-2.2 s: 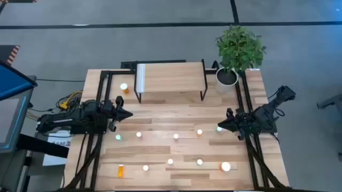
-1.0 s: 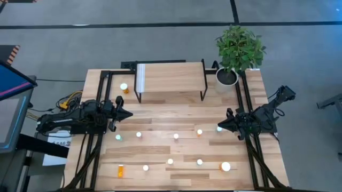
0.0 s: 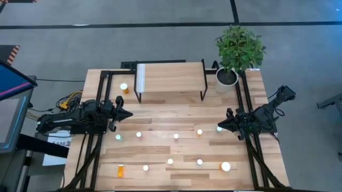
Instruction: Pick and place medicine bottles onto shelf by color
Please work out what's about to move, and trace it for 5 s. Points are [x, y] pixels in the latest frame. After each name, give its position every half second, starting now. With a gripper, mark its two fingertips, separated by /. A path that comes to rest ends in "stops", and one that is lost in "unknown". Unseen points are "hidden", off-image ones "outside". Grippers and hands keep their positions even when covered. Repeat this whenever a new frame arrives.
robot's left gripper: [133, 115]/[133, 115] [133, 115]/[133, 115] [133, 115]/[133, 115] [133, 114]/[133, 114] [128, 99]/[128, 99] [120, 85]/[120, 85] [121, 86]/[121, 86] [127, 87]/[127, 87] [122, 88]/[127, 89] [121, 86]/[126, 87] [120, 85]/[127, 87]

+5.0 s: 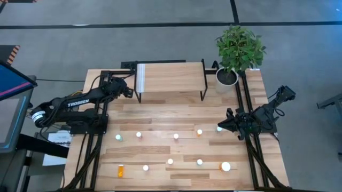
robot's left gripper: [120, 85]/[127, 87] [121, 84]/[131, 87] [123, 86]/[132, 89] [123, 89]/[132, 94] [125, 92]/[132, 96] [127, 101]/[131, 103] [126, 101]/[132, 103] [123, 101]/[133, 106] [123, 102]/[134, 108] [122, 103]/[134, 107] [121, 102]/[132, 104]

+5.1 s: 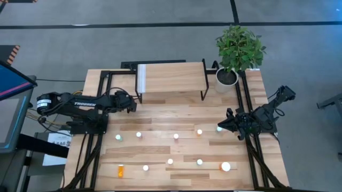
orange pill bottle with white cap: hidden hidden hidden hidden hidden [131, 82] [143, 85] [150, 91] [151, 92] stops
robot's left gripper: [120, 101]/[131, 104] [122, 102]/[129, 103] [123, 102]/[128, 103] [121, 100]/[126, 101] [122, 90]/[127, 91] [129, 83]/[133, 86] [144, 87]/[147, 92] [149, 93]/[152, 99] [149, 94]/[152, 99] [149, 94]/[152, 99] [151, 97]/[153, 102]
robot's right gripper: [218, 125]/[218, 124] [218, 125]/[218, 124] [218, 125]/[218, 124] [218, 125]/[218, 124] [218, 125]/[218, 124] [218, 125]/[218, 124] [219, 128]/[218, 127] [219, 127]/[219, 125] [221, 120]/[221, 119] [219, 107]/[219, 106] [224, 107]/[224, 105]

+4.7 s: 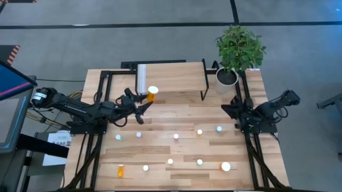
orange pill bottle with white cap: [152, 94] [152, 94] [158, 100] [163, 105] [172, 111] [173, 115] [174, 116] [174, 116] [174, 116] [174, 113] [174, 109]
robot's left gripper: [150, 96]/[153, 101] [151, 96]/[153, 102] [156, 102]/[157, 108] [161, 105]/[162, 112] [171, 110]/[172, 117] [172, 114]/[173, 121] [172, 115]/[173, 122] [172, 115]/[173, 122] [173, 115]/[173, 122] [172, 111]/[174, 121] [167, 103]/[171, 116]
robot's right gripper: [221, 106]/[221, 105] [222, 107]/[221, 105] [200, 109]/[200, 107] [184, 117]/[186, 106] [175, 116]/[178, 104] [175, 121]/[176, 109] [175, 119]/[176, 108] [175, 118]/[176, 109] [175, 118]/[176, 110] [175, 118]/[176, 110] [174, 113]/[176, 105]

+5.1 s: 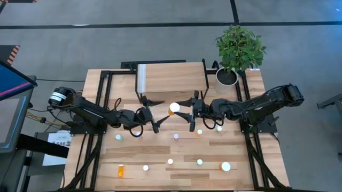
orange pill bottle with white cap: [174, 109] [177, 93] [185, 83] [188, 82] [188, 81] [193, 71] [192, 68] stops
robot's left gripper: [164, 102]/[170, 115] [153, 98]/[160, 109] [147, 98]/[153, 108] [143, 95]/[150, 104] [140, 92]/[148, 101] [140, 92]/[148, 100] [141, 92]/[149, 101] [141, 93]/[149, 101] [142, 94]/[150, 103] [142, 96]/[149, 106] [144, 101]/[149, 112]
robot's right gripper: [174, 111]/[176, 103] [175, 94]/[178, 87] [186, 84]/[190, 79] [186, 84]/[190, 79] [187, 81]/[192, 76] [192, 72]/[197, 68] [190, 67]/[196, 64] [190, 68]/[197, 64] [194, 67]/[201, 63] [194, 80]/[199, 73] [191, 116]/[192, 106]

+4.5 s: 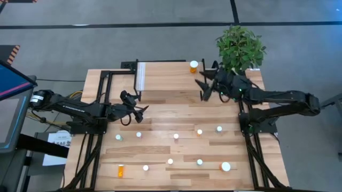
robot's left gripper: [142, 96]/[149, 106] [144, 101]/[149, 112] [146, 102]/[150, 113] [146, 116]/[148, 128] [150, 126]/[151, 139] [150, 132]/[151, 146] [139, 126]/[144, 138] [139, 125]/[143, 136] [144, 125]/[148, 138] stops
robot's right gripper: [194, 80]/[199, 73] [191, 116]/[192, 106] [179, 136]/[179, 126] [180, 146]/[180, 135] [188, 154]/[188, 143] [189, 154]/[189, 143] [188, 154]/[188, 142] [196, 144]/[198, 133] [218, 131]/[224, 125] stops

